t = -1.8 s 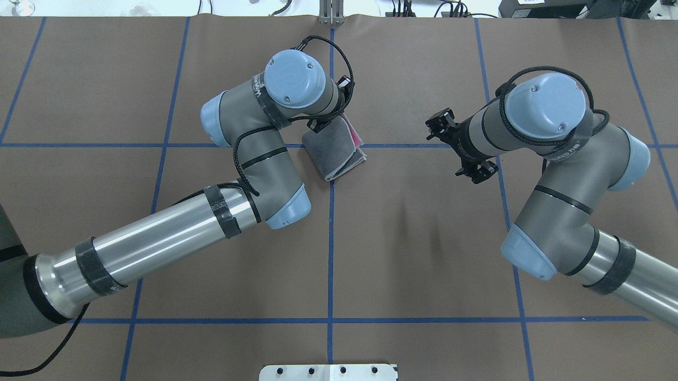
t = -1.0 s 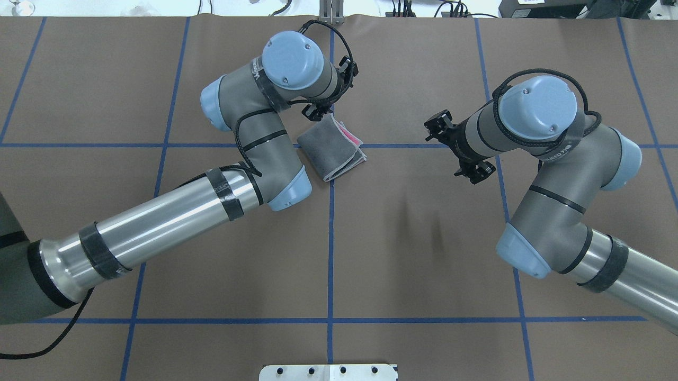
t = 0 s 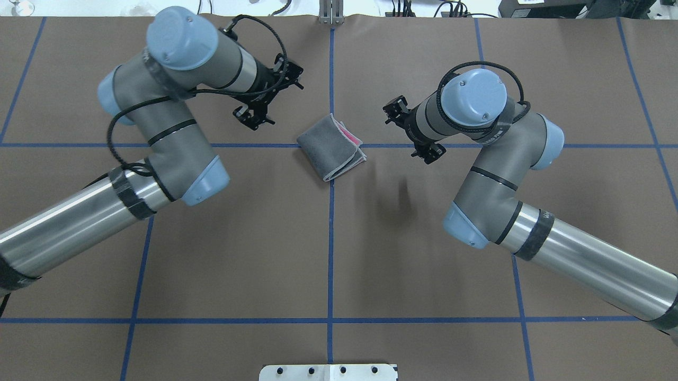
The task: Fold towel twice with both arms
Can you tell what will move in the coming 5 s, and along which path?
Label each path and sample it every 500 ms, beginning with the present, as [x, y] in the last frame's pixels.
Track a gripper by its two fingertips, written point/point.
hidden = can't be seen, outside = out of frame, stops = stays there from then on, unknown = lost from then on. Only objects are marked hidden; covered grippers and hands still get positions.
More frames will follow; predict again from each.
robot's left gripper: [249, 128]/[276, 97] [213, 125]/[241, 95] [212, 125]/[240, 94] [212, 126]/[240, 96] [213, 126]/[241, 97] [213, 126]/[241, 96] [215, 125]/[243, 95] [217, 125]/[244, 95] [217, 125]/[245, 94] [219, 125]/[247, 94] [239, 122]/[266, 92]
robot's right gripper: [379, 121]/[402, 150] [352, 121]/[375, 144] [347, 126]/[369, 146] [349, 128]/[367, 145] [350, 133]/[363, 145] [353, 136]/[361, 143] [356, 138]/[356, 138] [353, 136]/[353, 136] [360, 139]/[360, 139] stops

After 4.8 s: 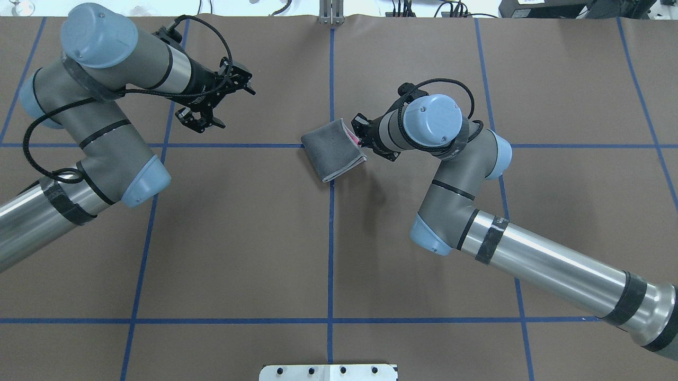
robot's left gripper: [225, 124]/[253, 94] [253, 122]/[279, 93] [290, 107]/[292, 106] [305, 125]/[305, 125] [310, 131]/[310, 131] [310, 139]/[310, 139] [308, 144]/[308, 144] [309, 142]/[309, 142] [316, 123]/[316, 123] [316, 118]/[316, 118] [317, 117]/[317, 117]

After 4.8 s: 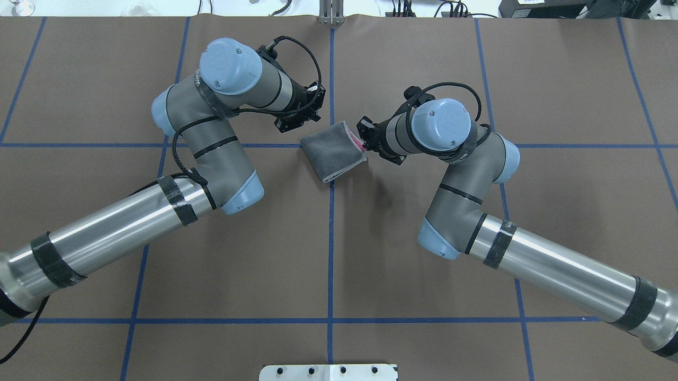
robot's left gripper: [317, 117]/[317, 117] [317, 117]/[317, 117] [314, 109]/[314, 109] [293, 85]/[295, 82] [279, 84]/[289, 72] stops
robot's right gripper: [367, 145]/[367, 145] [360, 139]/[375, 152] [350, 139]/[376, 165] [348, 140]/[369, 169] [349, 146]/[363, 168] [347, 149]/[361, 170] [350, 155]/[355, 163] [351, 159]/[352, 159] [353, 159]/[354, 160] stops

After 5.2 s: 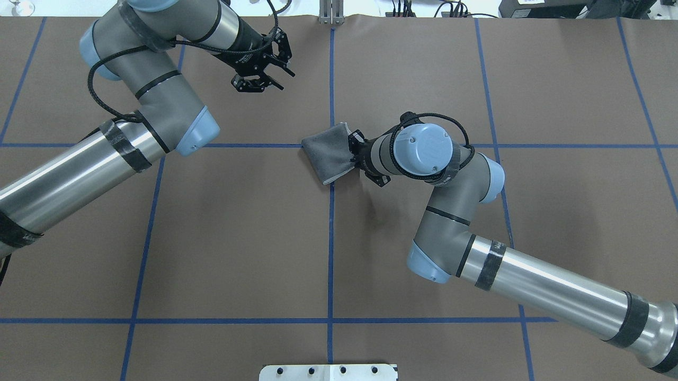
robot's right gripper: [355, 159]/[358, 164] [356, 160]/[358, 163] [356, 160]/[357, 161] [357, 157]/[357, 158] [359, 157]/[360, 158] [360, 158]/[363, 163] [361, 158]/[366, 164] [361, 159]/[365, 165] [363, 162]/[363, 162] [363, 161]/[363, 161] [361, 155]/[371, 168]

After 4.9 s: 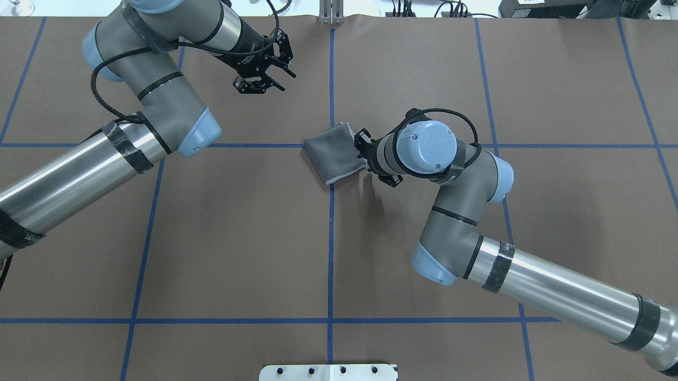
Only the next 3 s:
robot's left gripper: [283, 88]/[293, 76] [283, 88]/[293, 76] [274, 83]/[286, 68] [182, 89]/[211, 61] [25, 117]/[61, 115] outside outside
robot's right gripper: [363, 157]/[369, 165] [358, 156]/[371, 172] [369, 141]/[383, 159] [426, 121]/[454, 147] [548, 114]/[584, 127] [661, 118]/outside outside

